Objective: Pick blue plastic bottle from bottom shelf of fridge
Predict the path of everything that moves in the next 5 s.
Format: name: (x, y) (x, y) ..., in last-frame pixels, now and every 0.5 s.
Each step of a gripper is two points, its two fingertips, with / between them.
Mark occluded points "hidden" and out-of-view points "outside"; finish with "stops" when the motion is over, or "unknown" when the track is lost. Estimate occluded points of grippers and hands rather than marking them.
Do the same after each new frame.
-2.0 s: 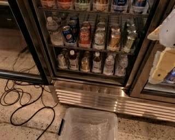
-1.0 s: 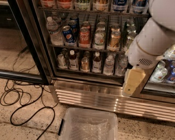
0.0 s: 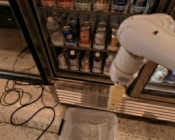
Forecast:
robot gripper: (111, 110)/(113, 74) (101, 116)/(105, 84) (98, 119)/(102, 88) (89, 118)/(95, 90) (80, 114)/(89, 90) (76, 112)/(87, 88) (74, 114)/(84, 91) (72, 109)/(82, 89) (71, 98)/(83, 80) (72, 98)/(84, 80) (72, 92)/(85, 77)

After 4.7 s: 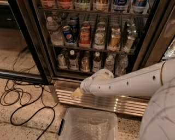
robot gripper: (72, 98)/(84, 80) (72, 89)/(86, 75) (71, 87)/(86, 74) (69, 86)/(84, 74) (64, 84)/(80, 73) (59, 81)/(77, 71) (58, 78)/(76, 69) (60, 75)/(77, 67) (63, 73)/(80, 66) (63, 72)/(79, 65) (63, 71)/(79, 65)

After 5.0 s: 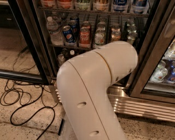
white-capped tea bottle: (73, 60) (73, 60) (73, 60) (73, 60) (73, 60) (73, 60) (72, 60) (71, 60) (70, 59) (70, 62) (71, 62)
robot gripper: (63, 71)/(79, 65) (63, 71)/(79, 64) (63, 70)/(79, 64) (63, 70)/(79, 64) (65, 69)/(81, 63) (67, 69)/(82, 63) (64, 66)/(80, 62) (61, 64)/(78, 60) (61, 62)/(77, 59) (63, 64)/(77, 60) (64, 65)/(78, 61)

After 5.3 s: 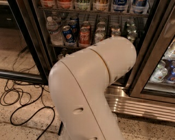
robot gripper: (64, 65)/(78, 61) (64, 65)/(78, 61) (65, 65)/(78, 61) (64, 65)/(77, 61) (64, 66)/(75, 62) (63, 66)/(74, 63) (63, 67)/(73, 63) (63, 67)/(73, 64) (63, 68)/(73, 64) (64, 67)/(74, 64) (66, 66)/(75, 63)

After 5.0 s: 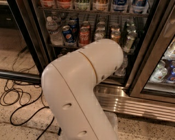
robot gripper: (66, 66)/(75, 63) (67, 64)/(77, 62) (68, 64)/(77, 61) (68, 64)/(78, 61) (69, 63)/(78, 60) (70, 61)/(80, 59) (73, 62)/(82, 61) (76, 63)/(85, 64) (79, 65)/(87, 66) (82, 68)/(90, 70) (84, 73)/(92, 77)

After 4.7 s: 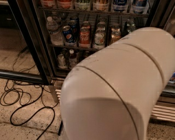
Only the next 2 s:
white-capped tea bottle: hidden (90, 80) (91, 85) (92, 92) (93, 100)
robot gripper: (82, 68)/(90, 71) (84, 76)/(93, 80) (86, 82)/(95, 88) (87, 89)/(96, 95) (88, 96)/(97, 102)

